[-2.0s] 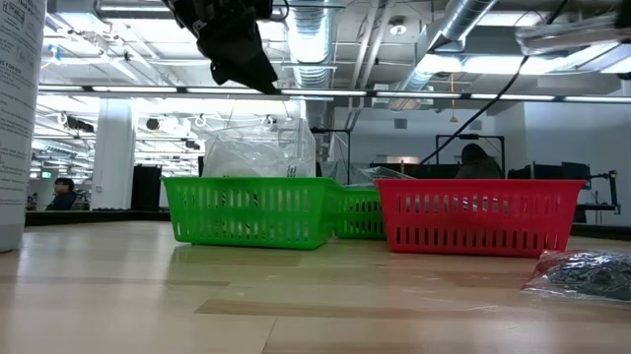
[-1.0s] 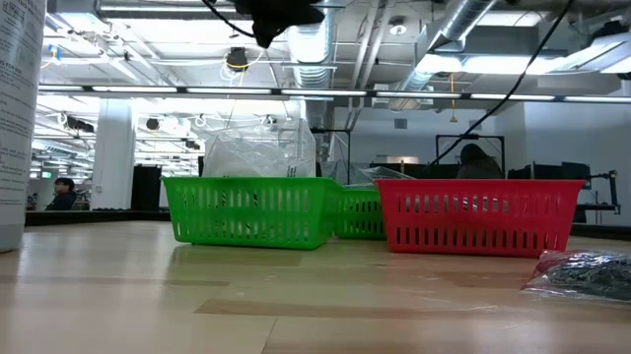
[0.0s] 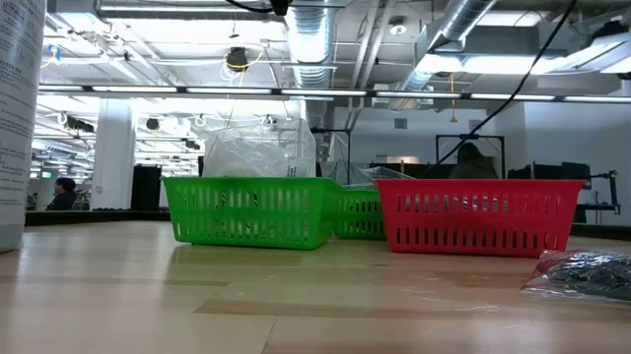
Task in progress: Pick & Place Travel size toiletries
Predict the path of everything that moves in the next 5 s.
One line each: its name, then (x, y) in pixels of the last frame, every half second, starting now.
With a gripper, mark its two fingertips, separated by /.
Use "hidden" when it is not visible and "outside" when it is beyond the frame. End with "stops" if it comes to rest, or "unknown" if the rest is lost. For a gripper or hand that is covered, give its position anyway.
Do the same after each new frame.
small clear plastic toiletry packet: hidden hidden hidden hidden hidden (315, 35) (301, 102) (283, 154) (267, 173) (260, 182) (258, 185)
robot's left gripper: outside outside outside outside outside (331, 10)/(331, 7) (305, 78)/(306, 76) (276, 135)/(277, 134) (265, 153)/(267, 152) (270, 168)/(272, 167) (272, 179)/(274, 178)
robot's right gripper: outside outside outside outside outside/(358, 4) (380, 30)/(389, 45) (380, 30)/(389, 44) stops

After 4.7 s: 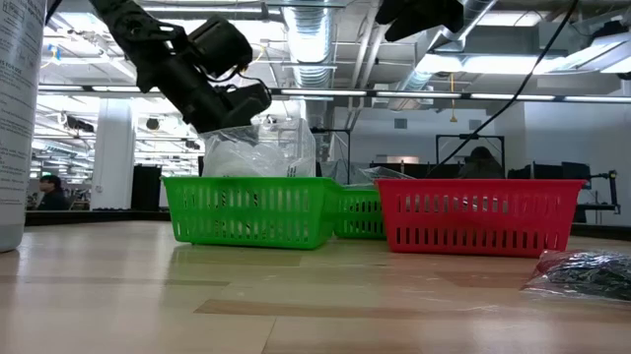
robot's left gripper: (271, 179)/(273, 178) (273, 179)/(276, 177) (275, 177)/(278, 175) (280, 172)/(283, 169) (288, 133)/(291, 129) (290, 117)/(292, 112) (291, 109)/(293, 103) stops
robot's right gripper: (378, 26)/(385, 41) (378, 26)/(385, 41) (378, 27)/(385, 41) (378, 27)/(385, 41) (379, 27)/(387, 41) outside/(440, 14) outside/(538, 31) outside outside outside outside

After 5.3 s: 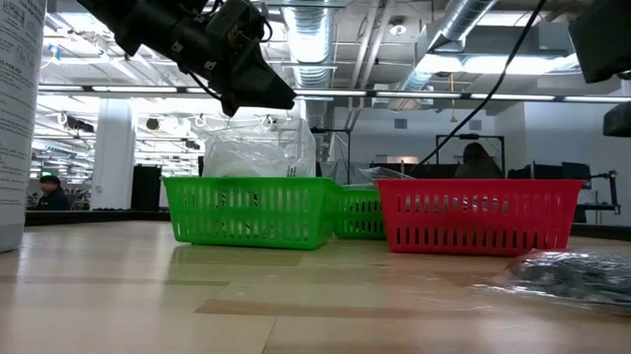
clear bag of black items: (576, 277) (554, 278) (546, 278) (542, 277) (541, 277) (540, 277) (542, 276) (546, 271) (547, 258) (540, 206) (537, 93)
robot's left gripper: (294, 105)/(295, 99) (294, 105)/(295, 99) (292, 88)/(291, 79) (293, 66)/(285, 51) (352, 94)/(347, 77) (411, 170)/(410, 163) (455, 271)/(456, 273) (458, 280)/(459, 282) (459, 279)/(460, 281) (485, 115)/(487, 108) outside
robot's right gripper: outside outside outside outside outside outside outside outside/(616, 256) outside outside (599, 81)/(599, 81)

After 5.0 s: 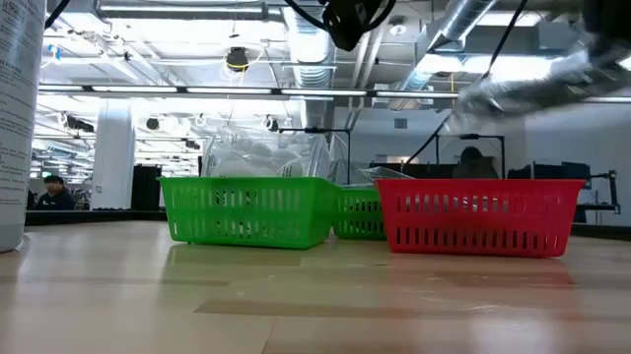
clear bag of black items: (537, 93) (483, 41) (446, 18) (424, 26) (414, 80) (407, 125) (405, 157) (403, 174) (402, 178) stops
robot's right gripper: (599, 81)/(599, 81) (519, 46)/(519, 46) (482, 9)/(482, 9) (456, 19)/(456, 19) (445, 75)/(445, 75) (438, 131)/(438, 131) (436, 162)/(436, 162) (439, 195)/(439, 195) (434, 192)/(434, 192) (432, 183)/(434, 189) (432, 139)/(434, 154)

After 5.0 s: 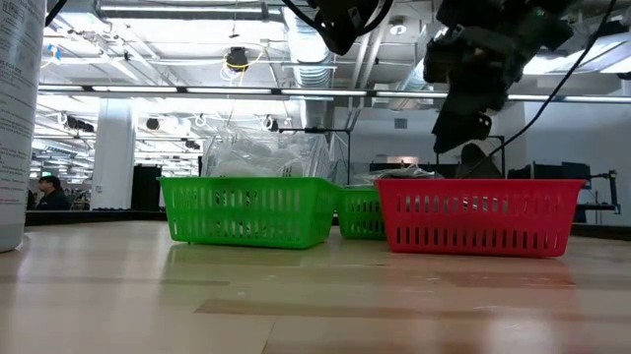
robot's left gripper: outside outside outside outside (222, 19)/(221, 15) (190, 48)/(188, 44) (186, 70)/(184, 67) (182, 92)/(179, 88) (181, 97)/(178, 94) (181, 95)/(178, 91) (179, 77)/(176, 73)
robot's right gripper: (432, 139)/(434, 154) (455, 91)/(451, 113) (478, 54)/(470, 71) outside/(480, 10) (480, 53)/(471, 66) (492, 70)/(481, 81) (492, 79)/(481, 86) (491, 103)/(482, 110) (490, 129)/(484, 135) (489, 129)/(484, 135) (492, 108)/(486, 117)

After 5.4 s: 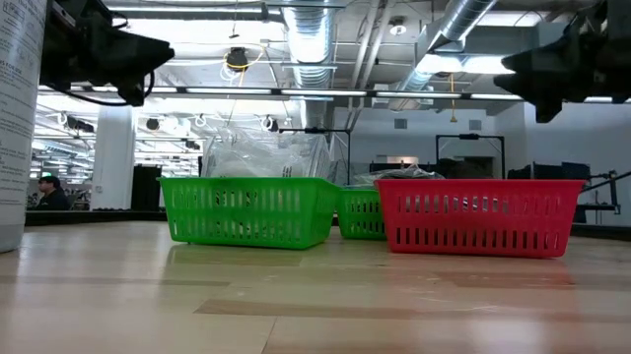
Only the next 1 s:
robot's left gripper: (174, 55)/(171, 51) (164, 31)/(161, 26) (158, 19)/(154, 14)

